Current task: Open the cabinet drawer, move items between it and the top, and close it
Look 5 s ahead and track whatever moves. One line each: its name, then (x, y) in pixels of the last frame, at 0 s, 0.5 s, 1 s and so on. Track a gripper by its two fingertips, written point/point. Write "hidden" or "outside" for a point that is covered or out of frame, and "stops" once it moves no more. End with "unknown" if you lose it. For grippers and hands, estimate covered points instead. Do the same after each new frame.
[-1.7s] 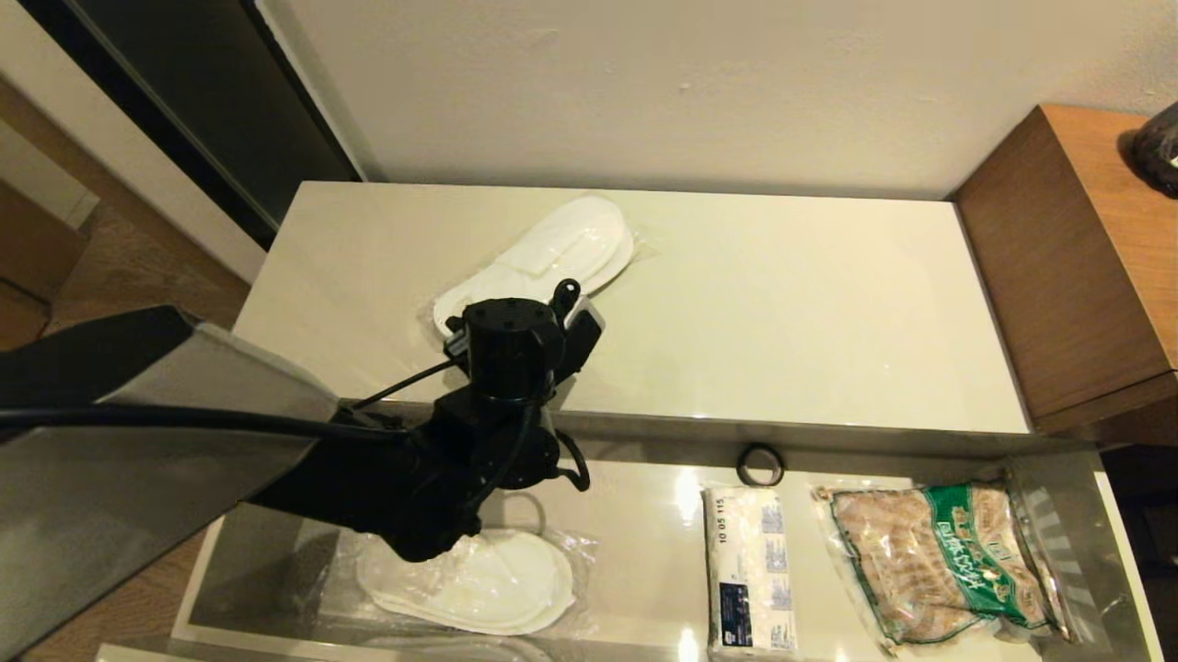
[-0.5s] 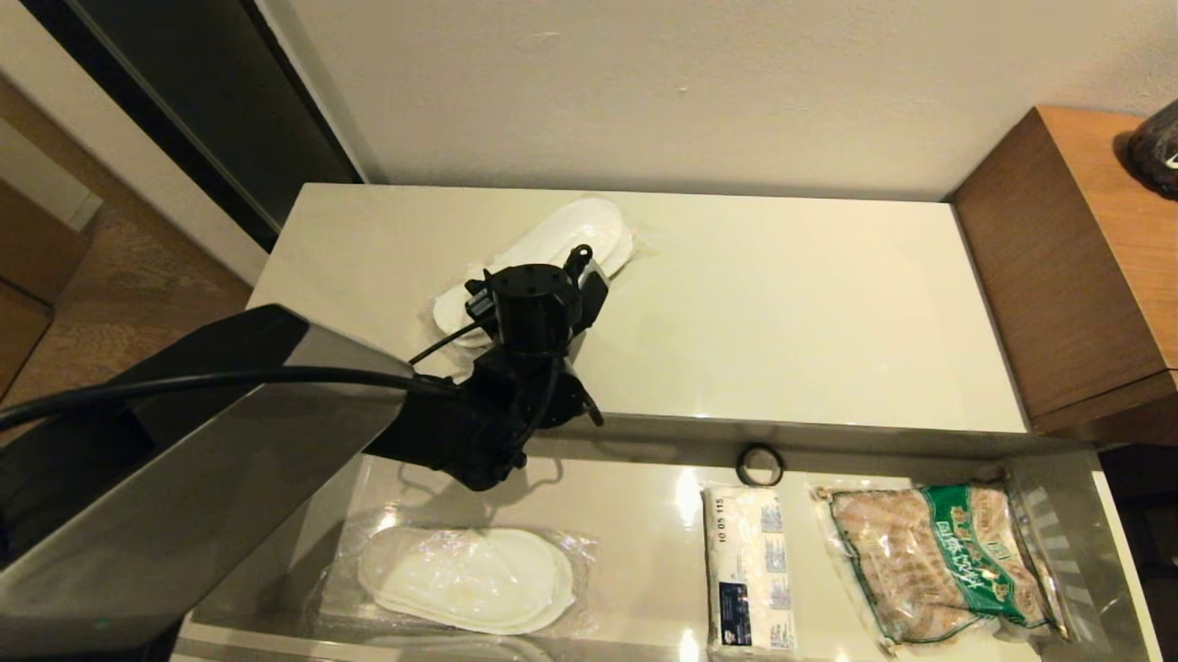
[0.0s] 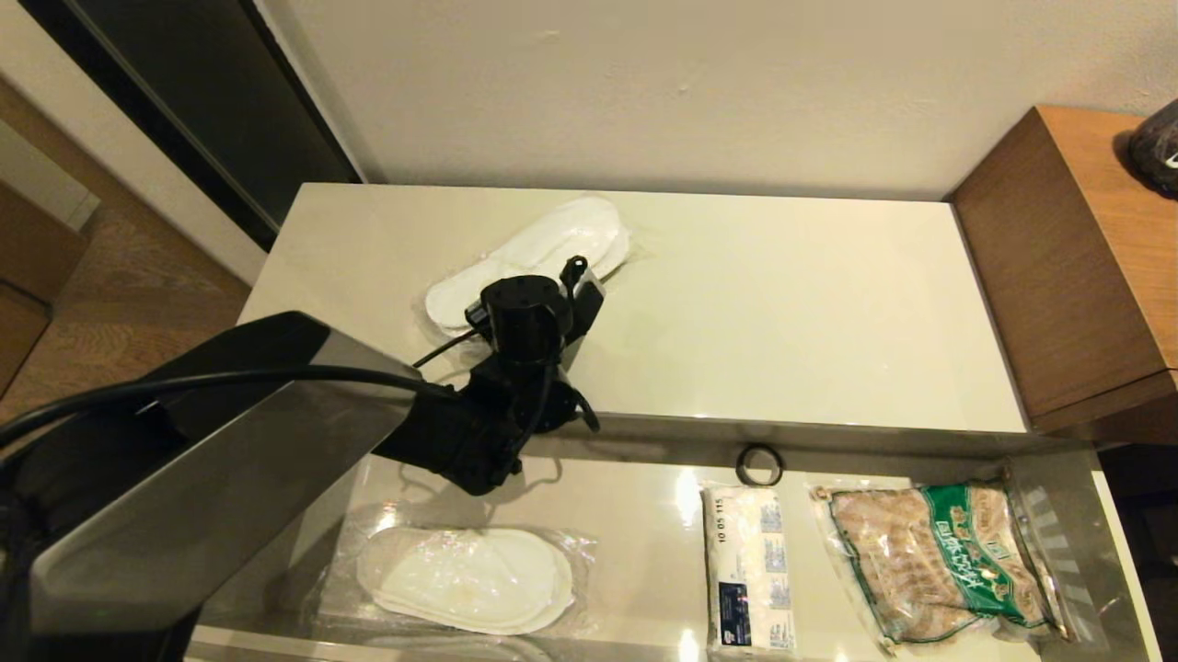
white slippers in plastic wrap: (528, 269) (520, 241) (579, 246) (735, 334) (805, 431) (788, 508) (772, 584) (763, 605) (756, 605) (748, 608) (738, 612)
robot's left gripper: (485, 288)/(511, 318) (491, 287)/(495, 291) (514, 281)/(519, 287) (610, 373)/(615, 381) (673, 532)/(676, 543) (681, 582)/(684, 592) (684, 615)/(687, 624) (703, 626)/(705, 634) (696, 624)/(698, 631) (682, 599)/(693, 627) (668, 546)/(704, 616)

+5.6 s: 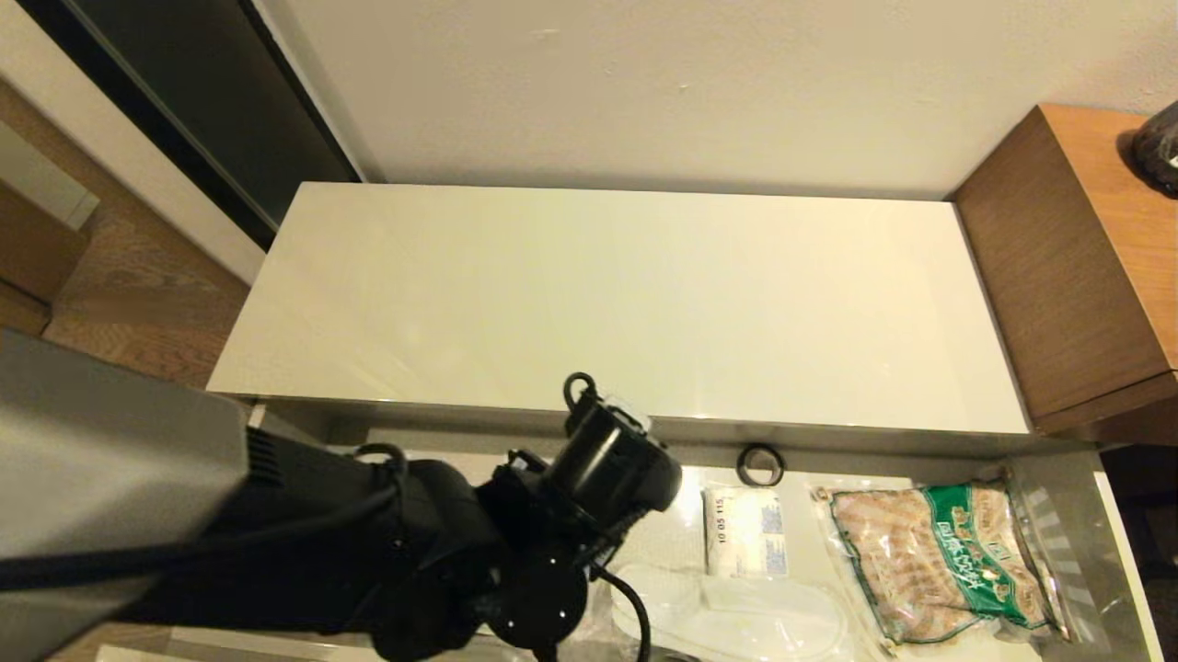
robot's left gripper: (528, 456)/(604, 513) (297, 410)/(410, 439) (67, 475)/(158, 470) (3, 504)/(11, 503) outside outside outside outside outside outside outside

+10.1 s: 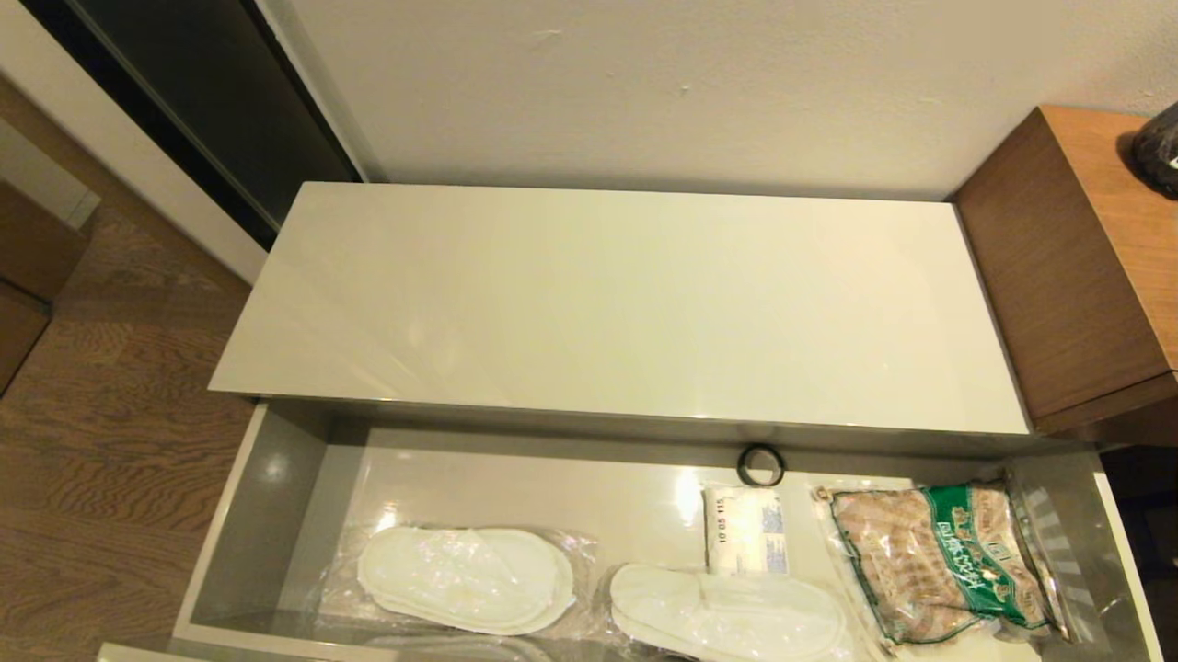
robot's right gripper: outside outside (1101, 634)/(1104, 635) (1064, 607)/(1067, 608) (1037, 603)/(1040, 604) (1029, 635)/(1031, 636) (997, 619)/(1000, 619) (950, 566)/(952, 567) (915, 574)/(917, 574) (875, 576)/(877, 575) (842, 599)/(843, 598)

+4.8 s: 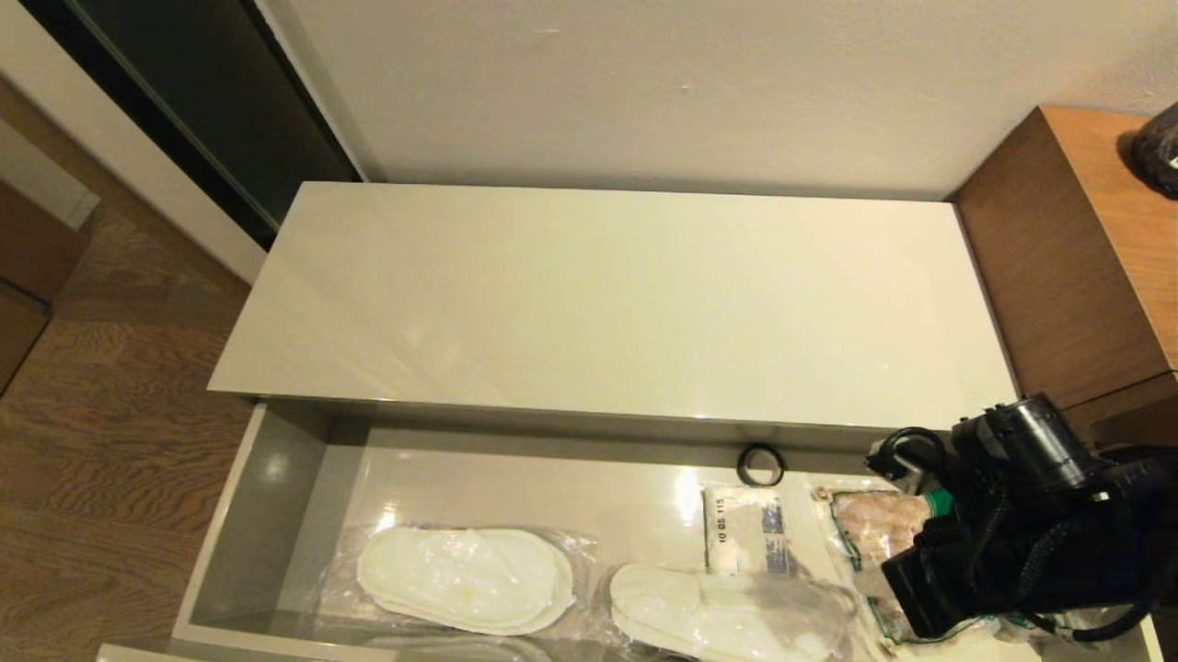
robot's right gripper: (853, 592)/(855, 591) (834, 600)/(836, 599) (790, 562)/(792, 561) (778, 542)/(780, 541) (761, 545)/(804, 535) (746, 540)/(810, 528) (736, 532)/(809, 524) (728, 530)/(803, 523) (727, 529)/(801, 524) (730, 539)/(803, 534) (730, 540)/(804, 539)

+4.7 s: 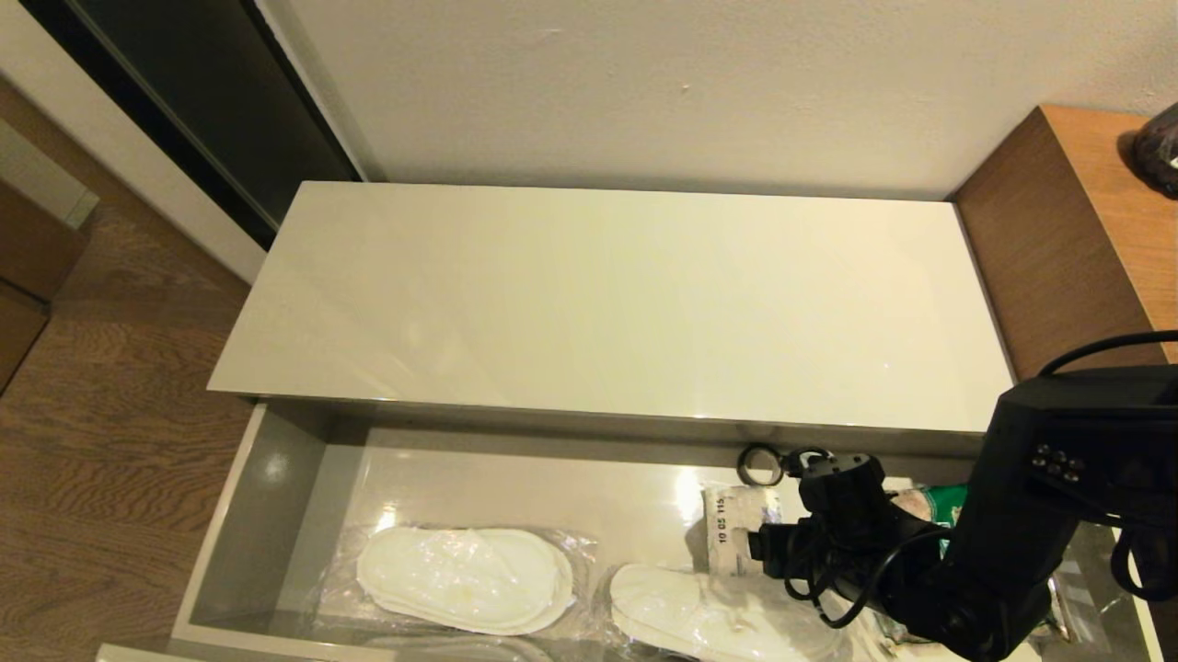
robot's right gripper: (731, 544)/(805, 540) (732, 535)/(806, 536) (728, 523)/(800, 525) (724, 521)/(794, 524) (719, 523)/(789, 526) (718, 529)/(787, 531) (718, 532)/(787, 534) (718, 534)/(787, 536) (717, 536)/(786, 536) stops

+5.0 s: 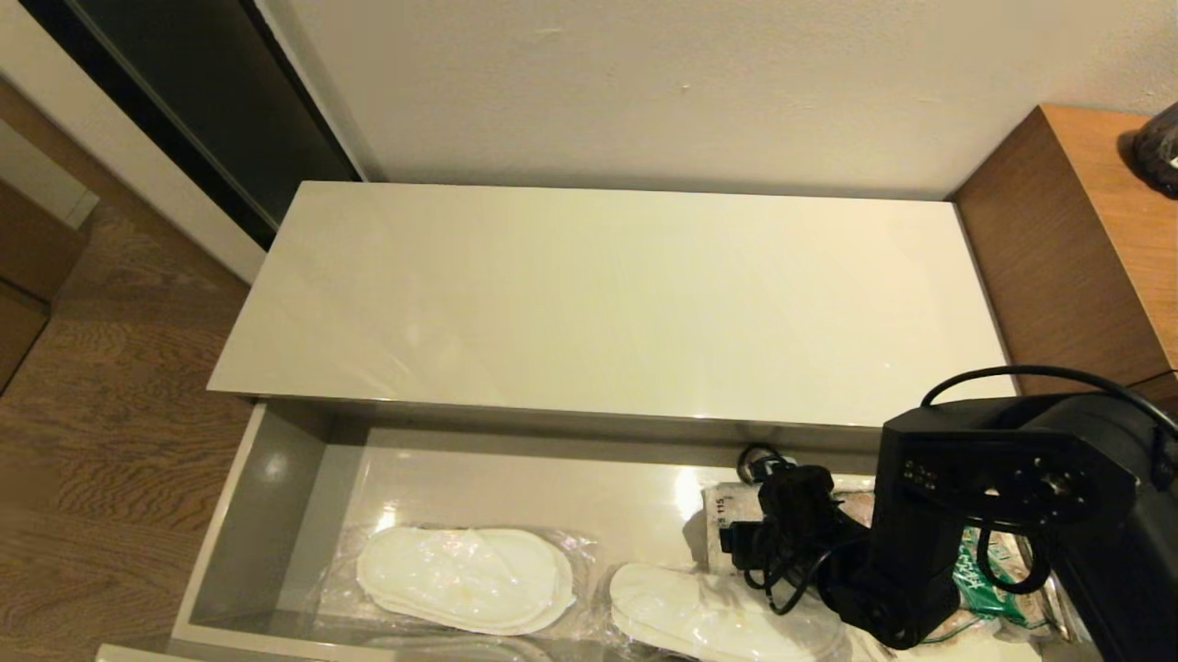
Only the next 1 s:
robot's right gripper: (709, 540)/(777, 535) (718, 542)/(760, 539) (727, 545)/(754, 543)

